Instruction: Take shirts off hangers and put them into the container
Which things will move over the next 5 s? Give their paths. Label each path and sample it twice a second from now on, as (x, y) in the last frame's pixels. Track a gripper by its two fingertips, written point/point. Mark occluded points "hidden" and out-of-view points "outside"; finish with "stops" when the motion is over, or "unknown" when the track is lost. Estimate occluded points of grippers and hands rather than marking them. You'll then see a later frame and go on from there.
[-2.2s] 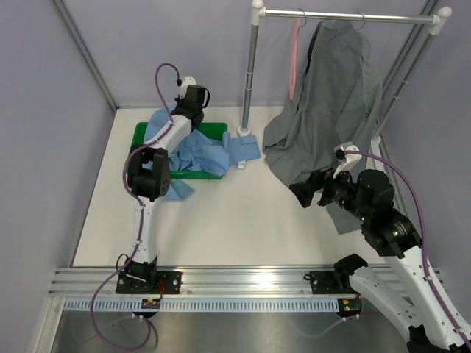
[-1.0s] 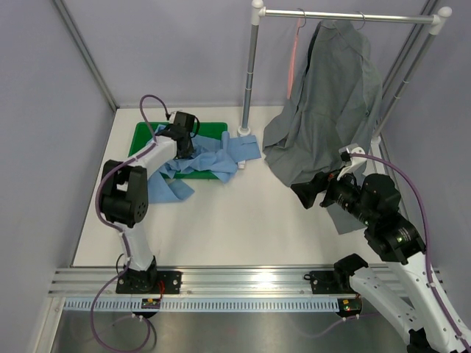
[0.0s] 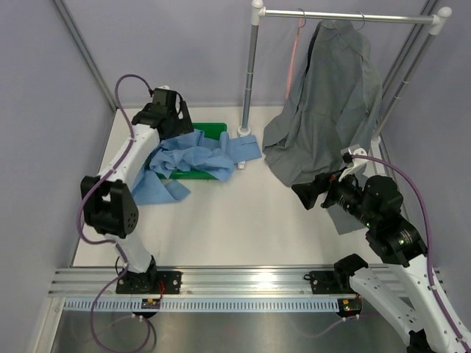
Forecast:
blue shirt: (190, 157) (189, 154) (188, 153) (189, 152) (191, 150) (192, 149) stops
robot's left gripper: (163, 137)/(187, 130) (149, 181)/(174, 171) (151, 203)/(172, 191) (160, 198)/(162, 197) (144, 173)/(144, 173) (153, 130)/(153, 130) (195, 130)/(195, 130) (203, 153)/(204, 153) (189, 136)/(210, 133) (213, 153)/(237, 154) (214, 166)/(236, 170)

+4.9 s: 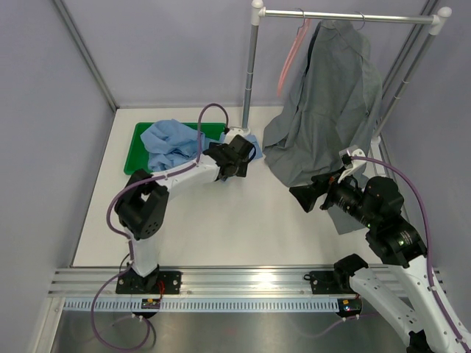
blue shirt: (196, 149) (195, 148) (195, 147) (193, 146) (191, 146) (189, 146) (188, 146) (187, 146) (187, 146) (184, 145) (180, 145)
robot's left gripper: (214, 166)/(237, 169) (219, 162)/(221, 163) (197, 142)/(197, 142) (201, 146)/(204, 146) (190, 139)/(212, 139) (216, 142)/(240, 151) (221, 148)/(236, 166) (227, 155)/(235, 173) (229, 150)/(235, 163) (232, 155)/(232, 155) (195, 135)/(196, 135)

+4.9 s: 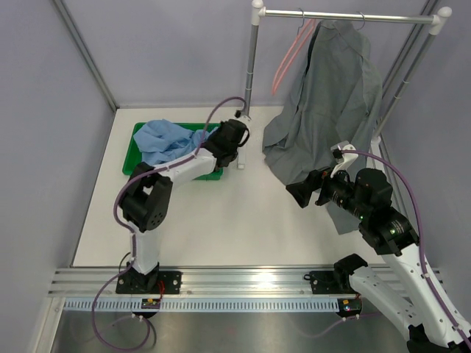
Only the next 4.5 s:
robot's left gripper: (211, 137)/(211, 137) (182, 148)/(183, 148) (184, 150)/(192, 152) (179, 136)/(201, 139) (160, 154)/(178, 150) (150, 173)/(157, 169) (162, 155)/(169, 151) (166, 164)/(176, 159) (151, 151)/(169, 143) (114, 154)/(142, 144)
robot's right gripper: (288, 186)/(309, 177) (288, 186)/(309, 177) (288, 186)/(309, 177) (288, 186)/(309, 177) (288, 186)/(309, 177) (288, 187)/(308, 177) (288, 187)/(309, 177) (287, 187)/(308, 177) (291, 186)/(312, 177) (311, 180)/(336, 171)

